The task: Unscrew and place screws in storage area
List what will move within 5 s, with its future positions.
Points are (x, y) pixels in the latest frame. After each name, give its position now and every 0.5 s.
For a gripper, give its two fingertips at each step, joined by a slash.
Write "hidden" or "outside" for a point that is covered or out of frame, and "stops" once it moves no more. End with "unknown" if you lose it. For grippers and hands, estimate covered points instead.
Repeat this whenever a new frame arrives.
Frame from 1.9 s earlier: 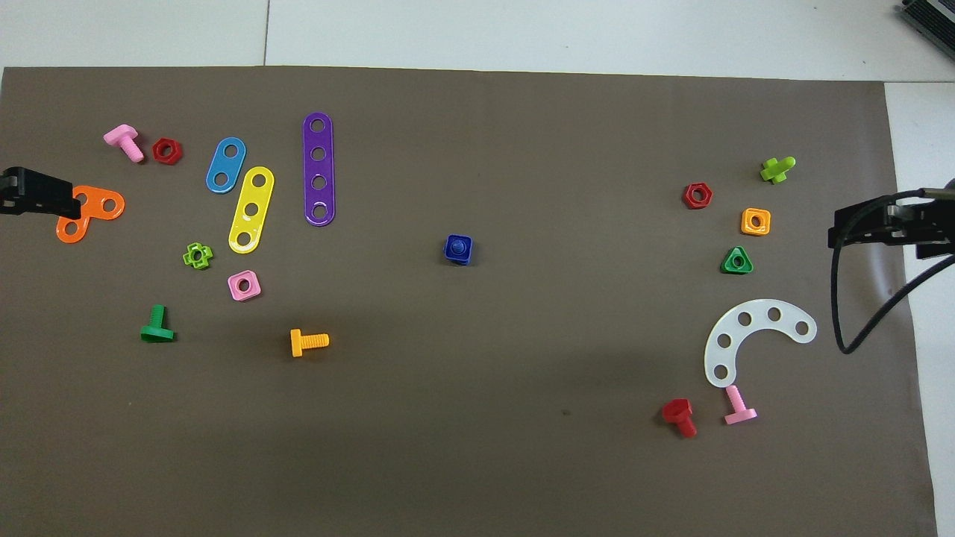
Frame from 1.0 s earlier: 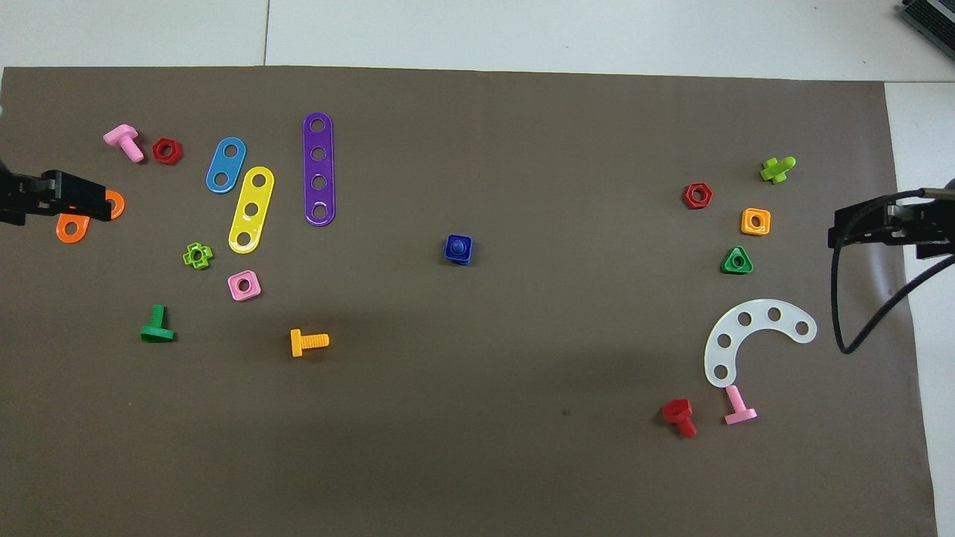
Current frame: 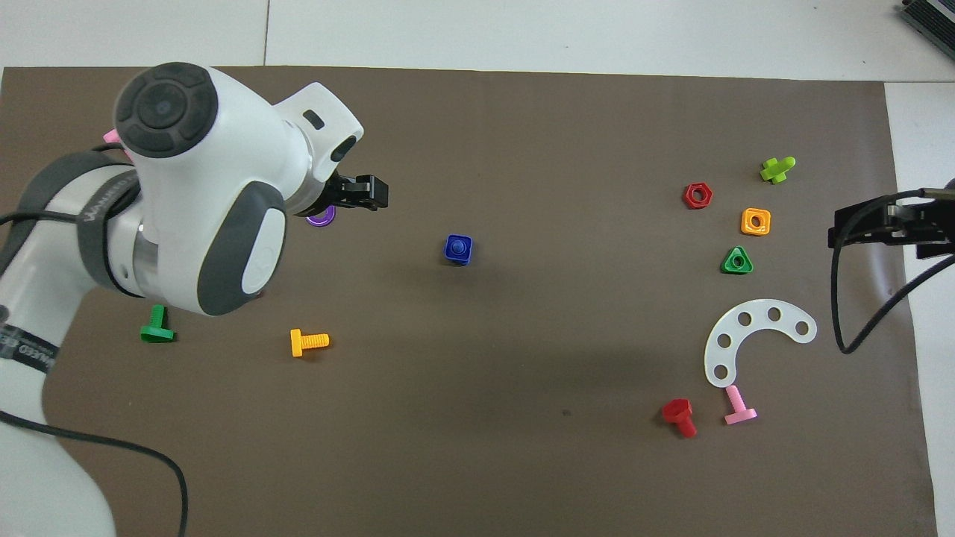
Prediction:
blue square nut: (458, 248) (458, 248) (458, 248) (458, 248) (458, 248) (458, 248) (458, 248) hidden hidden hidden (385, 212)
robot's left gripper: (370, 199)/(309, 199) (461, 219)/(409, 218) (470, 221)/(423, 219) (480, 239)/(435, 236) (478, 241)/(437, 238) (474, 244)/(439, 241) (471, 245)/(441, 242) (469, 245)/(443, 243) (465, 250)/(440, 248) (466, 244)/(439, 242) (436, 221)/(409, 221)

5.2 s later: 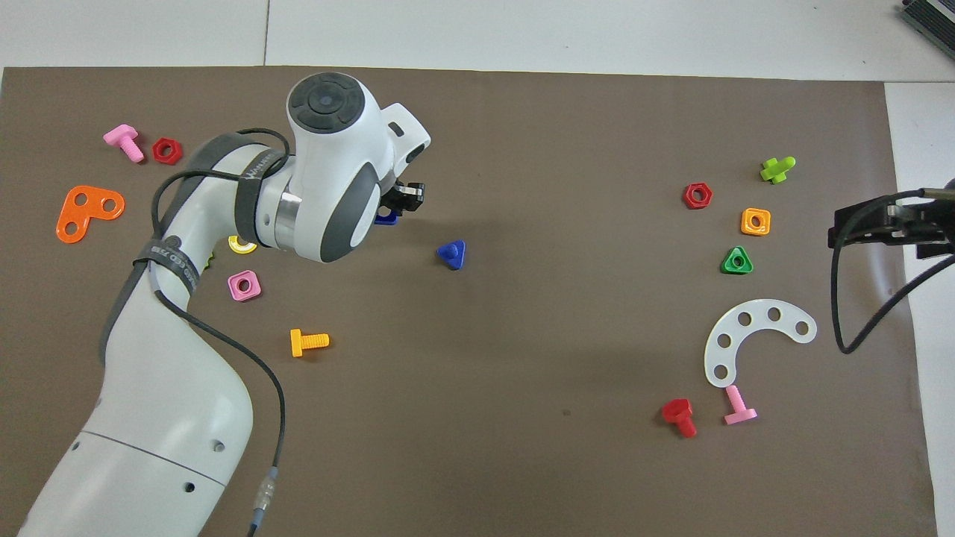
blue square nut: (385, 212) (301, 227) (293, 255) stops
blue triangular-head screw: (452, 254) (452, 254) (452, 254) (452, 254) (452, 254) hidden hidden hidden (610, 218) (691, 257) (691, 277)
robot's left gripper: (394, 207)/(367, 205) (314, 225)/(288, 220) (306, 244)/(264, 234) (210, 204)/(150, 200) (123, 234)/(50, 232) (100, 250)/(19, 251) (102, 251)/(21, 249) (95, 252)/(15, 246) stops
robot's right gripper: (918, 248)/(835, 238) (919, 255)/(835, 245) (804, 236)/(727, 226) (565, 232)/(505, 217) (480, 244)/(426, 237) (463, 247)/(439, 246) (459, 250)/(447, 250) (472, 235)/(460, 234) (646, 207)/(633, 205) (709, 257)/(698, 256) (698, 275)/(688, 273)

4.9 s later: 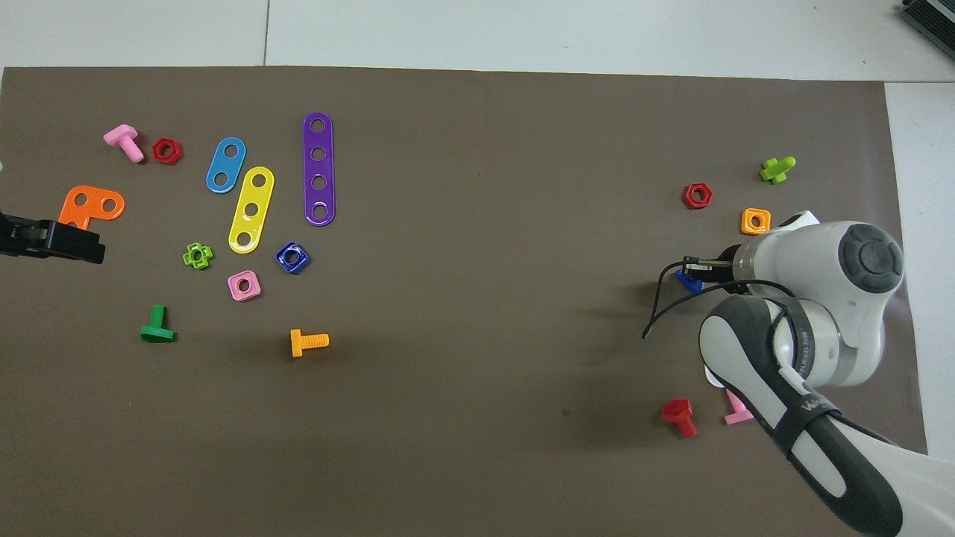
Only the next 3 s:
robot's right gripper: (700, 275)/(690, 273) (718, 267)/(679, 260) (829, 217)/(764, 205) (913, 256)/(837, 242) (927, 264)/(846, 250) (938, 263)/(854, 251) (937, 267)/(853, 256)

